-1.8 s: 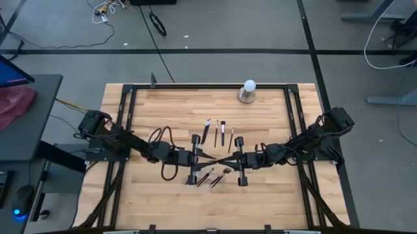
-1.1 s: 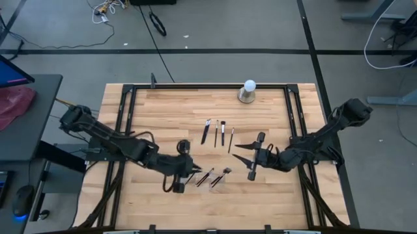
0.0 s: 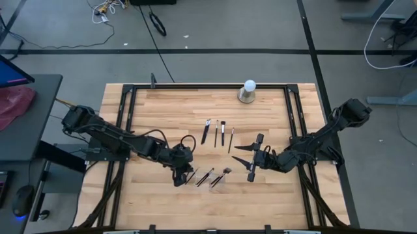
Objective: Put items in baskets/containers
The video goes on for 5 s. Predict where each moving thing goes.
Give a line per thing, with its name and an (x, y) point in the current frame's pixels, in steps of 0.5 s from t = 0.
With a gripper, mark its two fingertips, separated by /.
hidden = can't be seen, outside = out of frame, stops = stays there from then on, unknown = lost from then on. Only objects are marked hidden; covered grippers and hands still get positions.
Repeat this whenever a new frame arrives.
thin black makeup brush: (231, 140) (231, 140) (231, 140) (231, 140) (234, 142) (238, 145) (240, 146) (240, 145) (238, 145) (240, 144) (238, 139)
robot's left gripper: (193, 170)/(193, 171) (193, 165)/(194, 171) (183, 142)/(186, 149) (179, 134)/(183, 139) (180, 136)/(184, 142) (180, 136)/(184, 142) (180, 136)/(184, 142) (180, 136)/(184, 142) (180, 135)/(183, 141) (180, 136)/(183, 142) (199, 145)/(201, 152)
robot's right gripper: (232, 157)/(234, 148) (232, 157)/(234, 148) (235, 142)/(240, 136) (230, 135)/(236, 130) (233, 141)/(237, 136) (238, 149)/(242, 143) (240, 150)/(243, 145) (238, 149)/(240, 144) (233, 147)/(235, 142) (237, 145)/(237, 144) (230, 137)/(230, 137)

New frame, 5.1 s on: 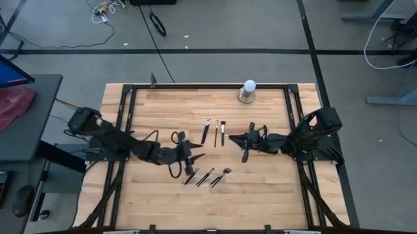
thin black makeup brush: (237, 138) (230, 151) (227, 154) (227, 156) (223, 157) (214, 161) (205, 165) (205, 175) stops
robot's left gripper: (203, 146)/(205, 153) (215, 145)/(215, 154) (222, 150)/(221, 160) (229, 153)/(229, 158) (229, 156)/(229, 157) (226, 153)/(226, 153) (209, 167)/(209, 168) (204, 177)/(204, 178) (203, 176)/(203, 178) (203, 176)/(203, 179) (204, 174)/(206, 181)
robot's right gripper: (229, 138)/(229, 138) (223, 152)/(223, 151) (219, 156)/(219, 156) (219, 157)/(219, 157) (218, 159)/(218, 158) (220, 162)/(221, 152) (230, 168)/(230, 156) stops

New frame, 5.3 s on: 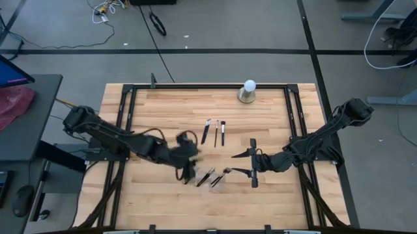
wide-headed blush brush: (223, 133) (223, 133) (223, 133) (223, 133) (230, 135) (228, 144) (226, 153) (223, 161) (215, 169) (206, 176) (205, 176)
robot's left gripper: (202, 151)/(204, 158) (185, 130)/(187, 134) (181, 131)/(184, 134) (181, 133)/(185, 136) (183, 133)/(186, 136) (202, 140)/(204, 145) (214, 155)/(213, 163) (222, 156)/(221, 166) (221, 161)/(221, 164) (208, 175)/(207, 177) (207, 177)/(206, 179)
robot's right gripper: (232, 167)/(231, 157) (234, 137)/(239, 131) (221, 133)/(228, 127) (225, 135)/(229, 131) (230, 135)/(231, 134) (223, 147)/(223, 145) (224, 161)/(224, 159) (223, 162)/(223, 160) (223, 163)/(222, 159) (234, 162)/(233, 153) (235, 164)/(234, 156)

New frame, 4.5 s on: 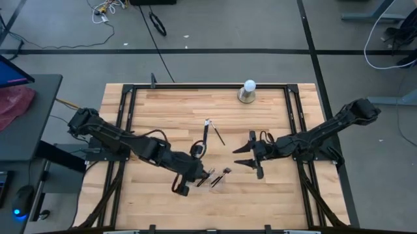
small eyeshadow brush: (217, 133) (217, 133) (217, 133) (217, 133) (217, 133) (217, 133) (217, 133) (217, 133) (218, 133) (220, 136) (223, 142)
black brush with silver ferrule: (205, 132) (205, 132) (205, 132) (205, 132) (205, 132) (205, 132) (205, 132) (205, 132) (205, 132) (204, 134) (200, 140)
robot's left gripper: (208, 175)/(207, 177) (207, 177)/(206, 179) (206, 176)/(206, 178) (207, 175)/(207, 178) (208, 168)/(206, 176) (192, 149)/(191, 157) (187, 126)/(187, 134) (186, 125)/(188, 131) (186, 133)/(188, 139) (186, 134)/(188, 140) (190, 141)/(190, 148)
robot's right gripper: (234, 162)/(233, 153) (235, 164)/(234, 156) (235, 164)/(234, 156) (235, 164)/(234, 156) (235, 164)/(234, 156) (233, 160)/(232, 152) (231, 140)/(235, 134) (226, 136)/(230, 130) (216, 136)/(220, 130) (223, 134)/(223, 133) (231, 134)/(231, 133)

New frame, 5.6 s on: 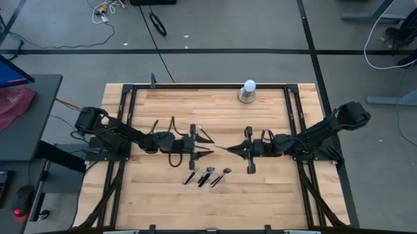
small eyeshadow brush: (227, 150) (225, 152) (223, 154) (197, 168) (190, 173) stops
robot's left gripper: (214, 143)/(214, 152) (222, 147)/(221, 157) (222, 154)/(222, 155) (200, 166)/(199, 167) (193, 169)/(193, 170) (194, 171)/(194, 174) (196, 168)/(196, 177) (173, 148)/(174, 157) (174, 152)/(174, 160) (176, 153)/(176, 161) (181, 155)/(181, 163)

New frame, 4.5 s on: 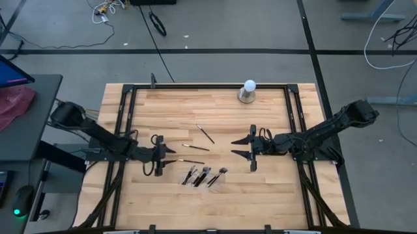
fine-tipped black brush: (191, 162) (191, 161) (192, 160) (193, 158) (199, 152) (205, 146) (213, 140) (223, 135) (237, 136) (233, 148) (229, 149)
robot's left gripper: (176, 153)/(176, 161) (181, 155)/(181, 163) (182, 161)/(182, 163) (188, 158)/(188, 159) (195, 144)/(195, 144) (201, 144)/(201, 144) (202, 144)/(202, 145) (204, 139)/(205, 144) (207, 132)/(208, 144) (224, 139)/(224, 151) (228, 147)/(228, 149)
robot's right gripper: (231, 151)/(231, 143) (231, 151)/(231, 144) (231, 151)/(231, 144) (231, 151)/(231, 144) (227, 149)/(227, 142) (211, 145)/(211, 138) (209, 144)/(209, 141) (212, 143)/(212, 142) (231, 135)/(231, 134) (225, 148)/(225, 147) (224, 149)/(224, 148)

